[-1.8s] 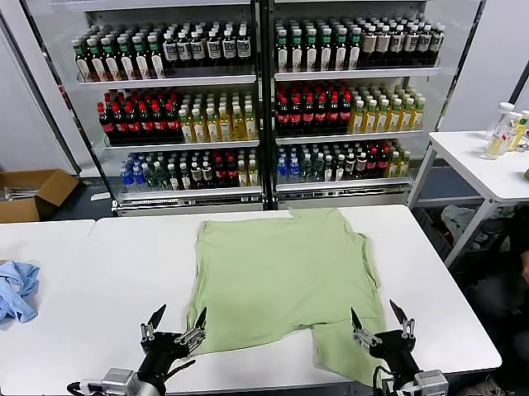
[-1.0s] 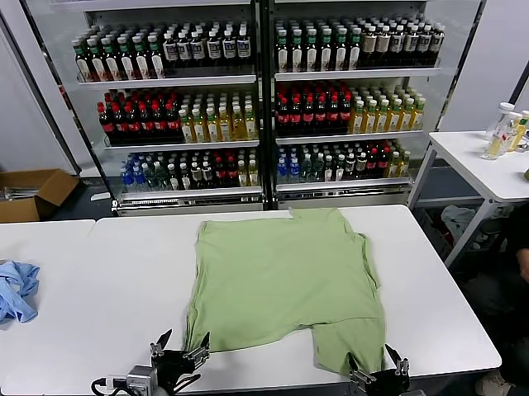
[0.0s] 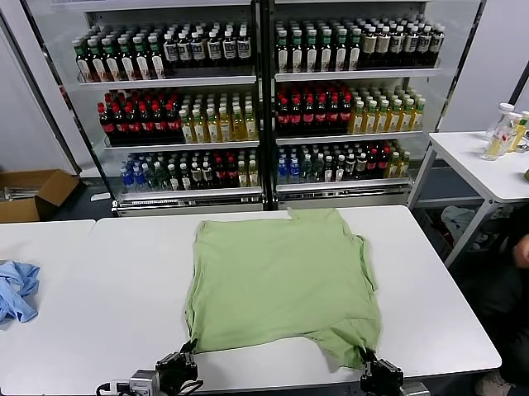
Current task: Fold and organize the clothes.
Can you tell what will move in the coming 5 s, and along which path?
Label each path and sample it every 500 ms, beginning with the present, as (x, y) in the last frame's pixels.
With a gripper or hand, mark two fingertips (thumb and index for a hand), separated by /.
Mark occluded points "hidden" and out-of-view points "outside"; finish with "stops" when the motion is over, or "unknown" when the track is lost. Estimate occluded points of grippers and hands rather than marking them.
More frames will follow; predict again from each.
light green polo shirt: (284, 285) (283, 277) (282, 268) (282, 261) (282, 259) (282, 258) (282, 258) (282, 258) (281, 260) (281, 273) (281, 289)
person's hand: (516, 260)/(521, 267) (517, 258)/(515, 266) (519, 257)/(509, 266) (522, 267)/(527, 276) (523, 269)/(527, 278) (522, 268)/(526, 278) (521, 271)/(524, 281) (522, 265)/(526, 276) stops
robot's left gripper: (194, 338)/(196, 338) (197, 315)/(199, 315) (202, 301)/(204, 301) (204, 287)/(206, 287) (203, 278)/(206, 278) (188, 283)/(208, 282) (181, 290)/(210, 288) (195, 290)/(207, 289) (200, 293)/(202, 293) (197, 310)/(198, 310) (188, 338)/(190, 338)
robot's right gripper: (362, 348)/(360, 348) (366, 307)/(363, 308) (360, 279)/(358, 279) (355, 264)/(353, 265) (348, 262)/(344, 264) (364, 262)/(342, 270) (384, 277)/(354, 284) (372, 287)/(354, 291) (363, 293)/(361, 294) (365, 309)/(363, 310) (371, 330)/(369, 332)

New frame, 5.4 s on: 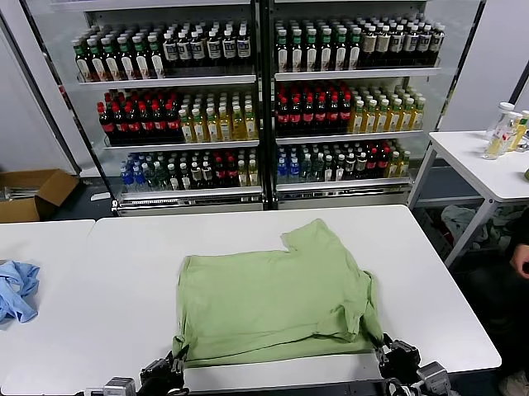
light green polo shirt: (280, 301) (280, 301) (280, 301) (280, 301) (280, 301) (280, 299) (279, 298) (278, 299) (277, 302) (277, 307) (277, 314)
robot's left gripper: (182, 345)/(189, 345) (156, 321)/(185, 320) (150, 284)/(183, 282) (167, 261)/(196, 259) (178, 258)/(206, 256) (187, 258)/(203, 258) (198, 261)/(200, 261) (191, 252)/(193, 251) (190, 255)/(191, 255) (194, 277)/(196, 277) (190, 287)/(201, 287)
robot's right gripper: (378, 329)/(366, 335) (384, 300)/(353, 314) (366, 252)/(336, 262) (346, 226)/(319, 234) (340, 225)/(315, 232) (332, 236)/(317, 240) (324, 247)/(322, 248) (322, 246)/(320, 247) (343, 244)/(341, 244) (356, 269)/(354, 270) (359, 291)/(351, 293)

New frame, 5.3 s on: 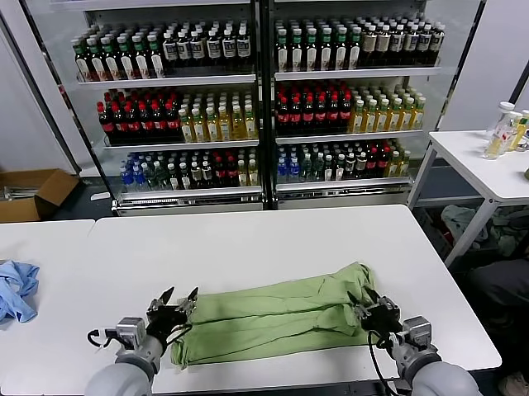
light green polo shirt: (277, 318) (277, 318) (278, 318) (240, 314) (203, 310) (178, 306) (202, 303) (221, 302) (219, 307) stops
robot's left gripper: (174, 288)/(198, 288) (169, 306)/(204, 303) (182, 318)/(204, 314) (191, 323)/(194, 322) (138, 309)/(140, 308) (89, 272)/(91, 271) (166, 250)/(167, 250) (227, 266)/(229, 265) (221, 281)/(237, 275) (172, 288)/(199, 280) (173, 296)/(198, 286)
robot's right gripper: (366, 290)/(347, 295) (373, 288)/(341, 298) (376, 285)/(343, 295) (377, 280)/(345, 290) (373, 271)/(341, 281) (366, 267)/(334, 278) (364, 265)/(332, 276) stops

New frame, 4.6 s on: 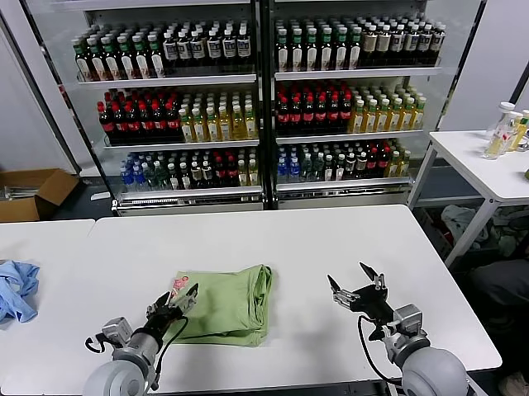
light green polo shirt: (219, 307) (219, 307) (225, 307) (220, 305) (178, 297) (116, 285) (119, 292) (152, 298) (171, 303) stops
robot's left gripper: (172, 291)/(199, 283) (172, 296)/(198, 286) (186, 298)/(200, 290) (190, 286)/(192, 285) (129, 269)/(130, 268) (80, 241)/(83, 240) (150, 271)/(153, 271) (207, 280)/(212, 280) (215, 270)/(238, 271) (135, 278)/(168, 271) (94, 285)/(130, 273)
robot's right gripper: (360, 267)/(329, 278) (361, 266)/(330, 278) (362, 266)/(330, 277) (365, 264)/(332, 275) (362, 261)/(330, 272) (355, 261)/(323, 273) (352, 261)/(319, 273) (353, 260)/(321, 272) (343, 261)/(311, 272) (289, 273)/(258, 280) (247, 280)/(216, 286)

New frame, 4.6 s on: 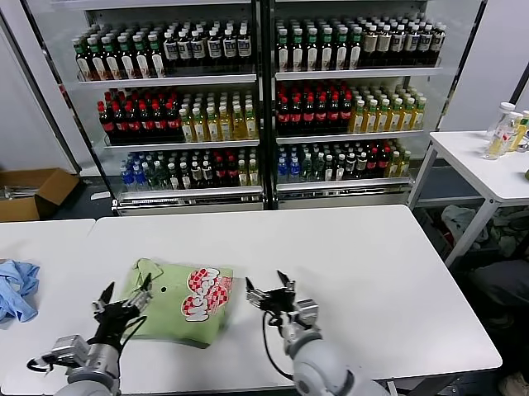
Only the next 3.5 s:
light green polo shirt: (172, 303) (174, 302) (177, 301) (193, 295) (230, 282) (252, 276) stops
robot's left gripper: (118, 281)/(152, 272) (89, 285)/(125, 273) (83, 288)/(120, 274) (85, 288)/(122, 275) (95, 286)/(132, 274) (105, 286)/(142, 275) (111, 282)/(149, 275) (110, 282)/(149, 278)
robot's right gripper: (276, 274)/(245, 281) (241, 282)/(210, 288) (228, 283)/(215, 285) (237, 271)/(235, 271) (278, 254)/(276, 255) (314, 242)/(300, 248) (345, 244)/(314, 256) (366, 262)/(332, 272)

